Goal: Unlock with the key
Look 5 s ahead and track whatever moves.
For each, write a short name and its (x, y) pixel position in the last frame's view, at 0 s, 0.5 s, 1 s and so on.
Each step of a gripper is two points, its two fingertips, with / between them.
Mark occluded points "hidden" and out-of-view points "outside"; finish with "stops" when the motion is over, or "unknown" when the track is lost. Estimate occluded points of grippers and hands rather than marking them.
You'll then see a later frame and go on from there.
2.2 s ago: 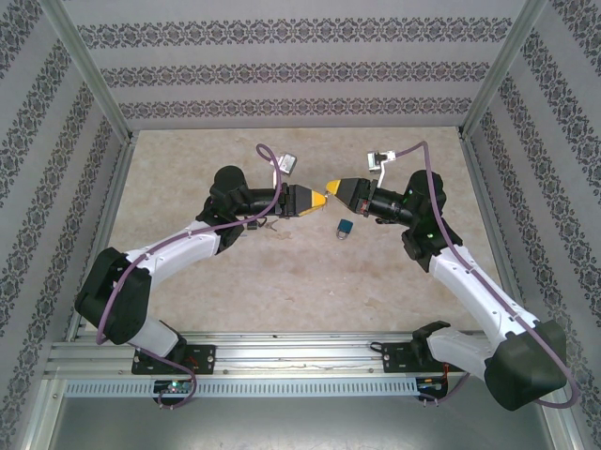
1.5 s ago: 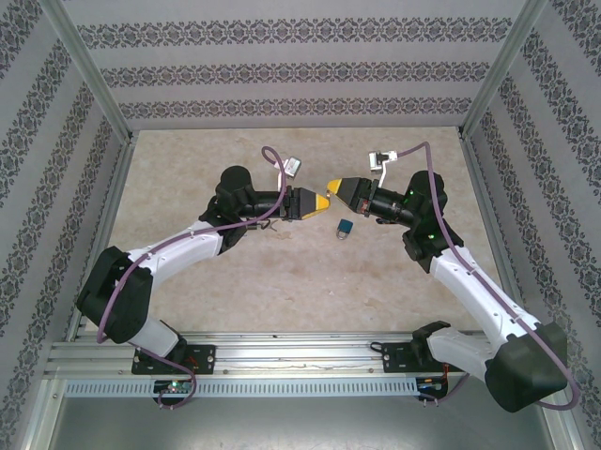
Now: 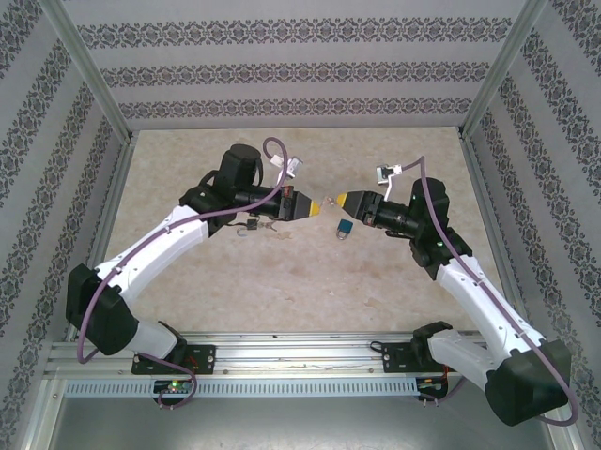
set of metal keys: (327, 202) (320, 219) (322, 223) (321, 223) (320, 216) (316, 194) (310, 187) (309, 186) (309, 191) (304, 193) (292, 195)
robot's left gripper: (318, 211)/(318, 211) (313, 224)/(313, 224) (313, 225)/(313, 225) (313, 225)/(313, 226) (294, 205)/(298, 202) (280, 187)/(283, 175) (300, 189)/(302, 178) (310, 184)/(310, 179) (311, 182)/(311, 182) (303, 181)/(303, 180) (286, 174)/(287, 174)
robot's right gripper: (337, 199)/(342, 201) (326, 207)/(330, 208) (319, 214)/(322, 214) (323, 216)/(323, 216) (323, 214)/(323, 214) (318, 193)/(319, 193) (312, 185)/(312, 184) (308, 187)/(309, 186) (310, 191)/(311, 191) (320, 203)/(333, 193) (320, 181)/(327, 182)

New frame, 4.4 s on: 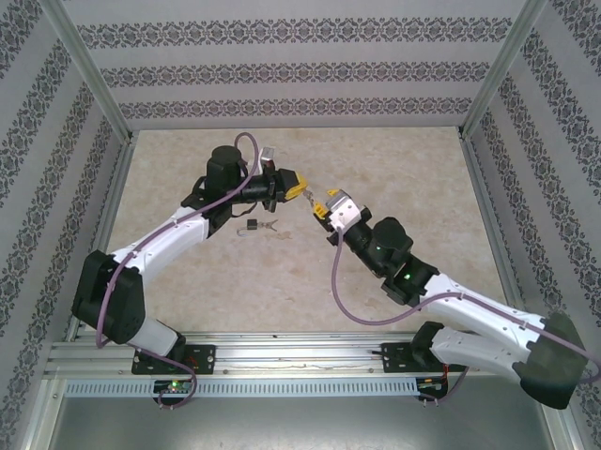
set of metal keys: (309, 196) (293, 192) (295, 193) (297, 187) (297, 185) (295, 185) (293, 185) (293, 184) (293, 184) (296, 187) (298, 190)
robot's left gripper: (306, 183)/(306, 183) (285, 171)/(286, 171) (295, 174)/(295, 174) (295, 165)/(295, 165) (294, 165)/(294, 165) (292, 164)/(293, 164) (290, 163)/(290, 163) (290, 164)/(290, 164) (290, 165)/(290, 165) (292, 166)/(292, 166) (295, 168)/(295, 168)
robot's right gripper: (316, 202)/(326, 193) (328, 180)/(337, 180) (307, 176)/(308, 179) (302, 177)/(301, 179) (300, 178)/(298, 179) stops

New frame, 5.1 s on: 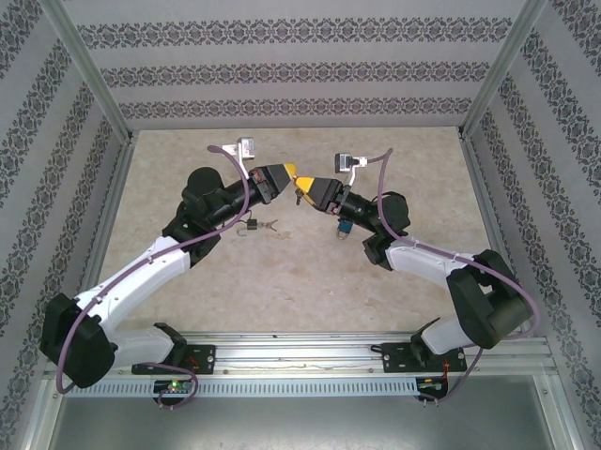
set of metal keys: (299, 190) (297, 185) (299, 186) (299, 190) (297, 190) (296, 187) (307, 187) (335, 191) (385, 205) (402, 232) (404, 237)
robot's left gripper: (294, 167)/(294, 167) (293, 166)/(293, 166) (293, 167)/(293, 167) (296, 170)/(296, 170) (296, 170)/(296, 170) (295, 169)/(295, 169) (291, 169)/(296, 168) (292, 175)/(307, 170) (308, 211)/(330, 205) (333, 218)/(356, 218) (329, 225)/(349, 228)
robot's right gripper: (298, 181)/(295, 182) (301, 180)/(298, 181) (308, 179)/(305, 179) (303, 181)/(301, 181) (299, 184)/(297, 185) (297, 185)/(297, 185) (303, 189)/(303, 189) (334, 193)/(334, 193) (387, 210)/(387, 210) (402, 237)/(402, 237) (405, 240)/(405, 240)

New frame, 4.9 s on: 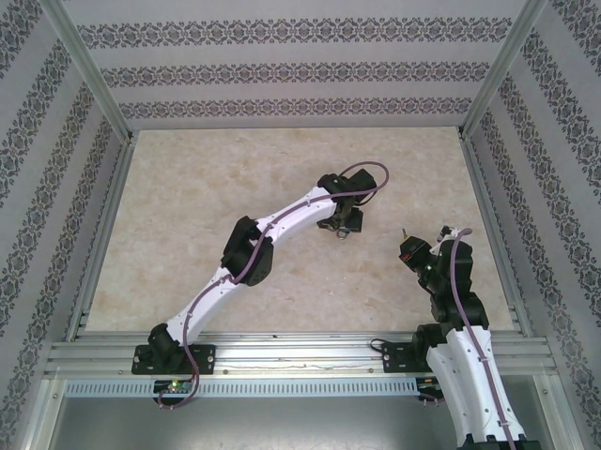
blue padlock: (344, 229) (343, 228) (336, 231) (327, 236) hidden (322, 234) stops
robot's left gripper: (330, 225)/(350, 227) (332, 225)/(347, 228) (326, 229)/(336, 231) (310, 238)/(325, 243) (295, 240)/(310, 245) (290, 227)/(306, 230) (293, 229)/(315, 225) (308, 232)/(327, 222) (310, 240)/(326, 233) stops

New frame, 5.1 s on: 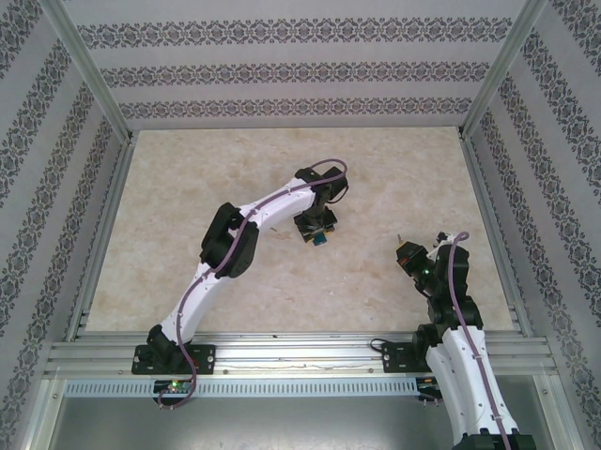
set of metal keys: (400, 241) (376, 235) (336, 217) (322, 208) (310, 205) (302, 203) (300, 200) (300, 200) (300, 199) stops
blue padlock: (318, 236) (303, 217) (289, 202) (290, 194) (289, 190) (289, 188) stops
robot's left gripper: (311, 240)/(322, 236) (299, 220)/(308, 214) (285, 204)/(293, 197) (286, 194)/(293, 186) (285, 190)/(292, 182) (285, 190)/(291, 181) stops
robot's right gripper: (400, 246)/(400, 246) (376, 239)/(376, 240) (339, 221)/(339, 221) (328, 211)/(328, 211) (309, 213)/(310, 213) (303, 205)/(303, 205) (303, 204)/(303, 204) (302, 205)/(302, 205) (302, 204)/(302, 204) (301, 201)/(301, 201) (295, 200)/(296, 200)

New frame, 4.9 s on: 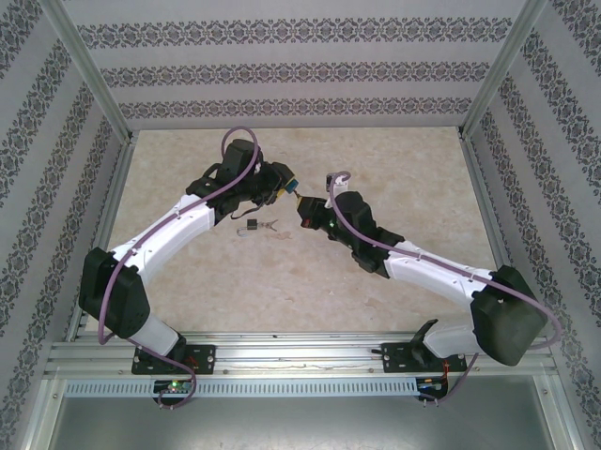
robot's right gripper: (299, 200)/(299, 200) (293, 199)/(294, 199) (297, 197)/(298, 197) (299, 198)/(299, 198) (301, 199)/(302, 199) (303, 197)/(303, 197) (302, 196)/(302, 196) (309, 209)/(309, 209) (304, 204)/(304, 204) stops

